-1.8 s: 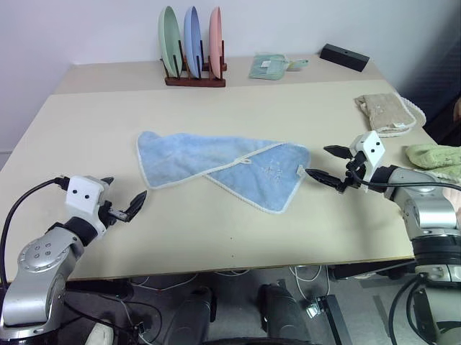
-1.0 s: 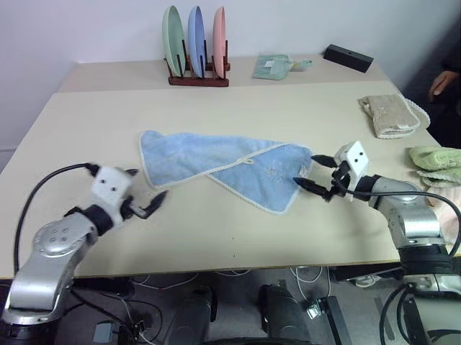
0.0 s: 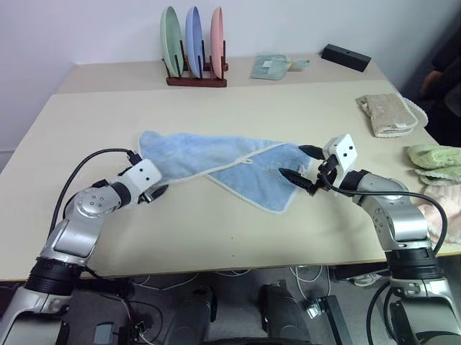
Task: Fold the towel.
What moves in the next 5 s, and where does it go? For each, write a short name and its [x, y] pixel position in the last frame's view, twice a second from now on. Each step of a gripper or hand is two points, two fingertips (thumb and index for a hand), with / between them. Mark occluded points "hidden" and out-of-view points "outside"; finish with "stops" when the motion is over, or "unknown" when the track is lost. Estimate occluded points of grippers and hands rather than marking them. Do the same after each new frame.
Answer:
light blue towel: [223, 166] [222, 165] [221, 163] [220, 160] [211, 129] [207, 141] [212, 182] [212, 180] [210, 178] [205, 176] [202, 175]
left gripper: [149, 169]/[169, 185] [153, 177]/[156, 179] [148, 176]/[151, 178] [142, 176]/[145, 178] [121, 152]/[124, 155] [107, 169]/[109, 172] [114, 198]/[116, 201] [120, 181]/[122, 183] [110, 170]/[123, 176] [96, 165]/[117, 170] [129, 163]/[149, 175]
right gripper: [298, 147]/[278, 169] [297, 134]/[277, 160] [299, 131]/[287, 148] [300, 129]/[296, 136] [305, 108]/[304, 111] [314, 132]/[313, 136] [309, 162]/[308, 167] [295, 146]/[294, 151] [298, 135]/[290, 150] [317, 143]/[300, 163] [296, 175]/[289, 181]
human hand: [428, 85]/[421, 91] [421, 84]/[414, 91] [421, 84]/[414, 91] [420, 84]/[413, 91] [410, 78]/[402, 84] [403, 77]/[395, 83] [408, 81]/[401, 88] [408, 81]/[401, 87] [407, 80]/[400, 87] [416, 74]/[410, 80] [424, 71]/[419, 74]

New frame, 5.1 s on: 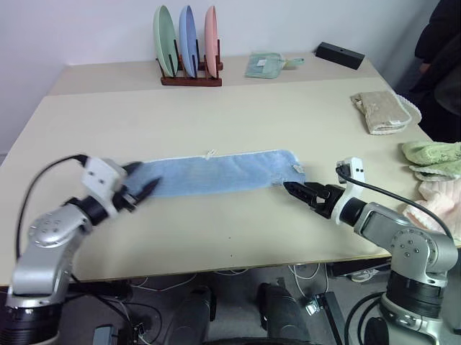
light blue towel: [202, 175] [202, 175] [220, 173] [238, 174] [237, 176] [236, 176] [236, 176] [236, 176] [231, 175] [217, 172] [204, 169]
left gripper: [142, 162]/[161, 178] [216, 185]/[232, 204] [216, 181]/[233, 199] [219, 180]/[234, 198] [218, 180]/[234, 198] [211, 178]/[229, 192] [199, 182]/[213, 191] [186, 185]/[193, 188] [184, 178]/[188, 180] [193, 167]/[196, 169] [201, 155]/[204, 157]
right gripper: [286, 183]/[284, 185] [283, 165]/[287, 171] [313, 164]/[315, 168] [292, 160]/[291, 163] [264, 176]/[262, 180] [279, 155]/[271, 162] [265, 152]/[260, 164] [249, 145]/[239, 172] [242, 146]/[231, 178] [244, 150]/[234, 182] [247, 154]/[236, 186]
human hand: [425, 71]/[420, 74] [420, 67]/[416, 70] [423, 78]/[417, 83] [420, 79]/[413, 84] [418, 80]/[411, 86] stops

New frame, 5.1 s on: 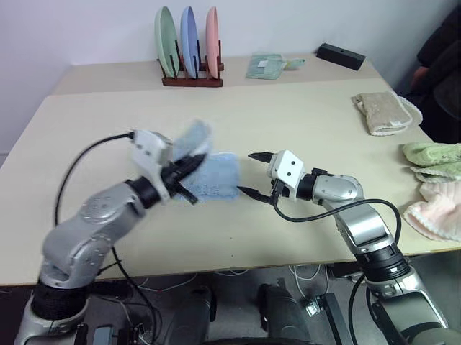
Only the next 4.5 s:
light blue towel: [201, 168] [207, 177] [208, 178] [205, 180] [204, 179] [204, 179] [205, 173] [366, 143] [364, 157] [363, 159]
left gripper: [203, 153]/[206, 155] [230, 176]/[240, 185] [156, 138]/[164, 140] [182, 175]/[188, 178] [175, 186]/[181, 189] [164, 197]/[169, 200] [174, 194]/[180, 197] [212, 180]/[218, 183] [214, 180]/[218, 183] [186, 164]/[192, 166]
right gripper: [247, 155]/[236, 187] [259, 157]/[245, 186] [259, 147]/[258, 152] [228, 179]/[226, 183] [224, 181]/[224, 186] [220, 182]/[224, 187] [218, 172]/[221, 178] [365, 137]/[368, 141] [364, 161]/[365, 165] [377, 129]/[361, 132]
human hand: [418, 81]/[411, 88] [415, 80]/[408, 87] [414, 82]/[407, 88] [412, 81]/[405, 87] [411, 82]/[404, 88] [411, 82]/[404, 88] [412, 82]/[405, 88] [410, 80]/[403, 85] [412, 80]/[405, 85] [411, 77]/[405, 81]

